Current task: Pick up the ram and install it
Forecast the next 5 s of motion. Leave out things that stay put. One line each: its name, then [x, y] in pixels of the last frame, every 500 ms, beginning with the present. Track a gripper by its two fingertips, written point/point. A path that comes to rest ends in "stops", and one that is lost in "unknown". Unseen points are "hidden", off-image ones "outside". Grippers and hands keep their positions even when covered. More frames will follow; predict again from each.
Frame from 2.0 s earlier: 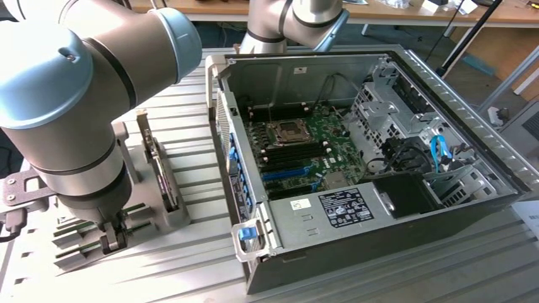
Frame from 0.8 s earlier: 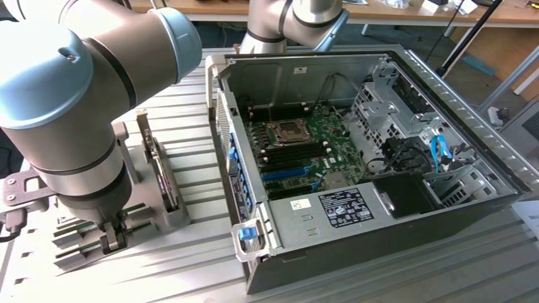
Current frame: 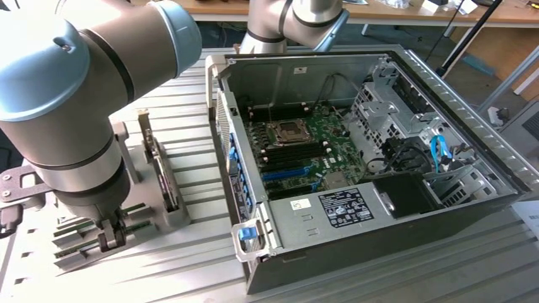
green RAM stick: [103, 239] [101, 238] [100, 236] [99, 234] [99, 233] [98, 231] [96, 230] [93, 228] [91, 225] [88, 223] [85, 220]
robot gripper: [115, 239]/[114, 237] [113, 238]/[112, 235] [112, 236]/[111, 233] [111, 234]/[110, 232] [110, 233]/[109, 230] [109, 231]/[108, 229] [107, 229]/[106, 227] [104, 227]/[104, 225] [102, 224]/[101, 222] [100, 222]/[99, 219] [97, 219]/[96, 216]

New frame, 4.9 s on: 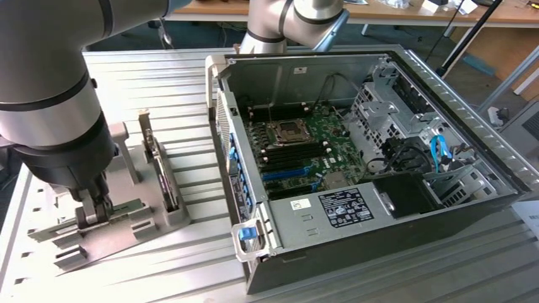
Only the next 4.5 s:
green RAM stick: [86, 221] [82, 217] [78, 212] [74, 207] [69, 200] [65, 196] [63, 192] [60, 187] [58, 184] [57, 183]
robot gripper: [98, 220]/[97, 217] [95, 215]/[94, 213] [91, 211]/[90, 208] [86, 205]/[85, 202] [80, 197]/[79, 194] [75, 191]/[75, 189] [72, 188]/[71, 185] [69, 183]/[68, 180] [67, 180]/[66, 177] [66, 178]/[65, 176]

